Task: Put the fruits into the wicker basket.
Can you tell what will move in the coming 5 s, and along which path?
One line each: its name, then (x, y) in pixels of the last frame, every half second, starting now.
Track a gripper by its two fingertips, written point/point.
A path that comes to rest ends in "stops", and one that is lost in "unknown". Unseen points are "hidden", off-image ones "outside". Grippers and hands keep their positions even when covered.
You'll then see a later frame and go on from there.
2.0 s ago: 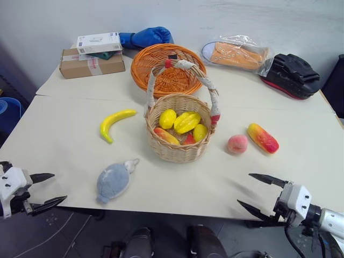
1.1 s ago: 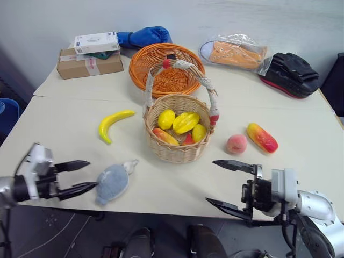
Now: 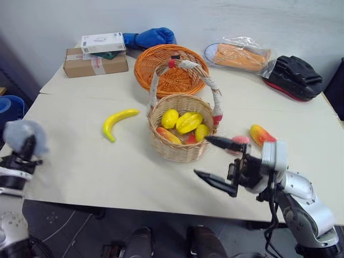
blue plush toy: (25, 138) (21, 143) (14, 152) (8, 159) (8, 161) (14, 160) (11, 160) (12, 159) (11, 160) (10, 161) (9, 162)
yellow banana: (116, 120) (116, 120) (115, 120) (114, 119) (120, 122) (133, 111) (172, 124) (183, 127) stops
pink peach: (240, 145) (240, 145) (240, 145) (240, 145) (241, 144) (244, 144) (243, 144) (244, 144) (244, 143) (244, 141) (246, 140)
left gripper: (26, 134)/(33, 135) (21, 136)/(25, 135) (13, 131)/(17, 131) (80, 115)/(94, 121) (108, 120)/(117, 124) (122, 107)/(131, 115) (158, 101)/(169, 112) (119, 119)/(130, 138) (105, 132)/(114, 157) (114, 135)/(122, 162) (123, 137)/(130, 165)
right gripper: (204, 138)/(193, 170) (205, 127)/(192, 157) (210, 134)/(198, 163) (213, 132)/(201, 161) (220, 117)/(202, 143) (234, 123)/(214, 147) (238, 129)/(217, 151) (285, 159)/(260, 174) (286, 165)/(264, 179) (259, 144)/(242, 159) (239, 127)/(228, 141)

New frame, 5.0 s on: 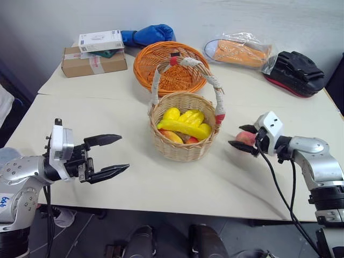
blue plush toy: (9, 162) (8, 162) (5, 164) (4, 165) (7, 165) (7, 167) (6, 168) (4, 170) (1, 174) (2, 170) (1, 173)
yellow banana: (181, 127) (181, 127) (180, 127) (179, 127) (179, 128) (176, 128) (176, 128) (174, 128) stops
pink peach: (246, 140) (240, 147) (217, 138) (187, 135) (182, 133) (181, 134) (180, 134) (178, 134) (175, 134) (178, 134) (179, 134)
red-yellow mango: (267, 137) (267, 137) (267, 136) (266, 135) (266, 135) (263, 135) (263, 135) (262, 134) (232, 144) (164, 105) (159, 124)
wicker basket with handle: (184, 124) (184, 124) (182, 123) (180, 123) (181, 123) (178, 124) (178, 124) (176, 124) stops
left gripper: (123, 137)/(130, 165) (135, 139)/(139, 170) (133, 138)/(138, 167) (130, 136)/(137, 163) (134, 138)/(141, 165) (145, 143)/(148, 172) (142, 139)/(147, 168) (140, 142)/(146, 171) (131, 138)/(138, 165) (118, 134)/(129, 159) (121, 134)/(132, 158)
right gripper: (239, 127)/(228, 141) (233, 133)/(228, 142) (212, 115)/(204, 129) (183, 101)/(171, 120) (224, 131)/(210, 156) (307, 161)/(282, 173) (285, 119)/(266, 130) (267, 133)/(254, 145) (241, 141)/(234, 159) (172, 108)/(160, 123) (191, 109)/(179, 132)

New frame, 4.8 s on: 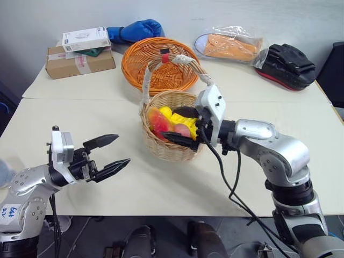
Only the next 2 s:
blue plush toy: (1, 173) (1, 172) (1, 171) (4, 167) (6, 166)
yellow banana: (173, 129) (172, 129) (173, 129) (216, 118) (262, 110)
pink peach: (180, 134) (178, 134) (179, 134) (216, 123) (257, 114)
red-yellow mango: (160, 124) (158, 124) (160, 124) (199, 106) (243, 94)
wicker basket with handle: (175, 123) (174, 123) (176, 123) (220, 111) (266, 104)
left gripper: (119, 135)/(131, 159) (123, 131)/(134, 157) (130, 126)/(140, 153) (135, 123)/(144, 150) (140, 123)/(148, 149)
right gripper: (173, 110)/(160, 133) (218, 108)/(207, 130) (215, 108)/(209, 121) (250, 101)/(247, 106) (299, 97)/(295, 101)

